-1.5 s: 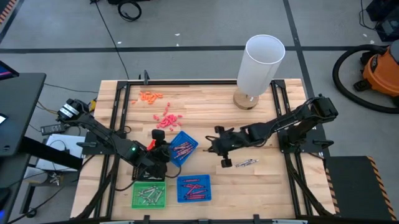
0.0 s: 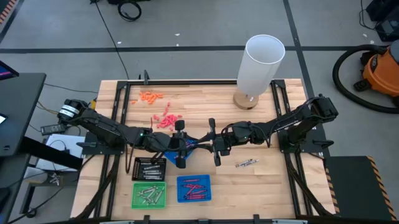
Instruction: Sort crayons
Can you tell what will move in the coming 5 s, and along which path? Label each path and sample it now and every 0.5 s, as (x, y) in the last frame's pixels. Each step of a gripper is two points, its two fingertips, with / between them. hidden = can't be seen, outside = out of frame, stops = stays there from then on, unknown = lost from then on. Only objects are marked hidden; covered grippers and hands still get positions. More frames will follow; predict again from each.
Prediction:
gray crayon: (194, 144) (194, 144) (189, 146) hidden hidden hidden (150, 165) (150, 166) hidden hidden hidden
robot's left gripper: (200, 140)/(200, 145) (200, 142)/(200, 143) (198, 144)/(198, 145) (186, 150)/(186, 151) (172, 155)/(172, 157) (160, 159)/(160, 160) (154, 159)/(154, 161) (152, 162)/(152, 163) (150, 167)/(150, 168) (150, 168)/(150, 172) (163, 162)/(163, 166)

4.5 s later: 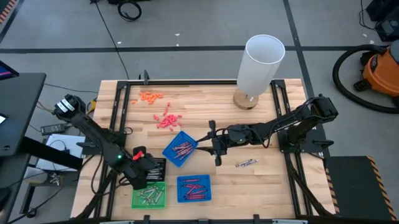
robot's left gripper: (150, 168)/(150, 172) (163, 162)/(163, 166) (170, 149)/(170, 153) (174, 141)/(174, 145) (177, 142)/(177, 146) (177, 142)/(177, 146) (177, 142)/(177, 146) (177, 142)/(177, 146) (177, 142)/(177, 146) (177, 143)/(177, 147) (196, 164)/(195, 168)
robot's right gripper: (195, 148)/(194, 143) (197, 147)/(196, 142) (207, 150)/(206, 146) (224, 154)/(224, 150) (239, 164)/(238, 159) (237, 166)/(236, 161) (238, 168)/(237, 163) (238, 168)/(238, 163) (238, 165)/(237, 162) (236, 159)/(236, 158) (244, 159)/(244, 158)

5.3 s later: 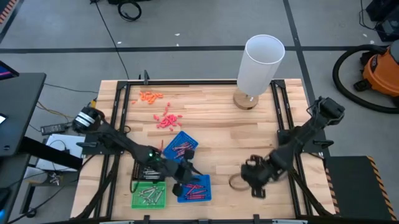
robot's left gripper: (202, 173)/(201, 178) (205, 170)/(204, 175) (204, 174)/(203, 179) (202, 172)/(201, 177) (192, 167)/(191, 172) (193, 156)/(192, 160) (187, 147)/(186, 152) (190, 139)/(190, 144) (192, 133)/(193, 141) (199, 138)/(200, 148) (204, 138)/(205, 148)
robot's right gripper: (249, 181)/(249, 180) (258, 207)/(258, 206) (263, 199)/(263, 198) (259, 187)/(259, 185) (247, 171)/(247, 169) (228, 160)/(228, 159) (215, 148)/(215, 147) (203, 139)/(203, 138) (198, 138)/(198, 136) (197, 142)/(196, 140) (196, 142)/(196, 140)

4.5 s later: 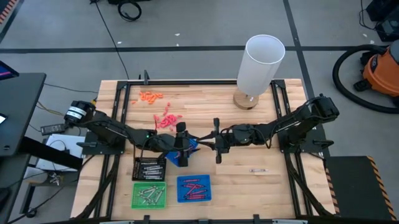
gray crayon: (198, 141) (198, 141) (198, 141) (198, 141) (198, 141) (196, 143) (188, 148) hidden hidden hidden hidden
robot's left gripper: (199, 138)/(200, 148) (204, 138)/(205, 148) (204, 134)/(206, 143) (205, 137)/(206, 140) (205, 141)/(205, 142) (202, 143)/(202, 144) (194, 146)/(194, 148) (166, 164)/(166, 166) (154, 169)/(154, 170) (151, 170)/(151, 172) (151, 168)/(151, 175)
robot's right gripper: (197, 142)/(196, 140) (196, 142)/(196, 140) (196, 142)/(196, 141) (197, 143)/(197, 141) (198, 142)/(198, 136) (198, 142)/(199, 133) (203, 140)/(204, 131) (203, 140)/(203, 131) (202, 142)/(203, 133) stops

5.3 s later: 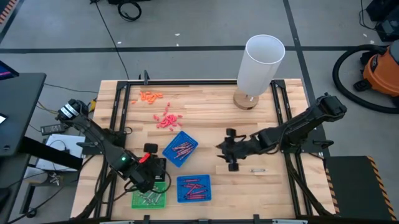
white crayon: (259, 170) (259, 170) hidden hidden hidden hidden (242, 157) (224, 153) (213, 151) (211, 149) (210, 148)
robot's left gripper: (161, 163)/(160, 170) (169, 144)/(169, 150) (171, 137)/(171, 143) (172, 137)/(172, 143) (172, 137)/(172, 143) (172, 137)/(172, 143) (173, 139)/(173, 145) (183, 147)/(183, 154) (197, 148)/(196, 155) (207, 145)/(206, 152) (209, 144)/(209, 150)
robot's right gripper: (215, 155)/(214, 146) (245, 167)/(245, 159) (256, 174)/(257, 168) (257, 172)/(258, 166) (257, 168)/(258, 165) (256, 163)/(256, 163) (244, 158)/(244, 157) (220, 154)/(220, 153) (210, 150)/(210, 149) stops

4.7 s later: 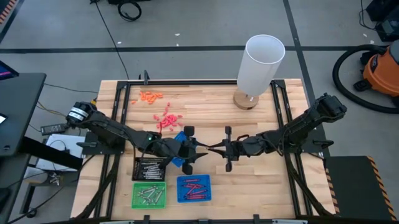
white crayon: (210, 149) (209, 148) (209, 149) hidden hidden hidden hidden hidden (147, 192) stops
robot's left gripper: (208, 145)/(208, 152) (210, 146)/(209, 149) (209, 148)/(209, 150) (193, 156)/(193, 158) (174, 169)/(174, 170) (155, 191)/(155, 193) (147, 189)/(147, 191) (146, 188)/(146, 193) (160, 167)/(159, 172) (157, 140)/(157, 141) (146, 124)/(146, 125)
robot's right gripper: (208, 149)/(208, 148) (207, 149)/(207, 148) (207, 152)/(207, 148) (209, 151)/(209, 146) (209, 151)/(209, 146) (209, 151)/(209, 146) (209, 152)/(209, 146) (210, 152)/(210, 146) (217, 139)/(217, 134) (230, 119)/(230, 115) (242, 101)/(243, 97)

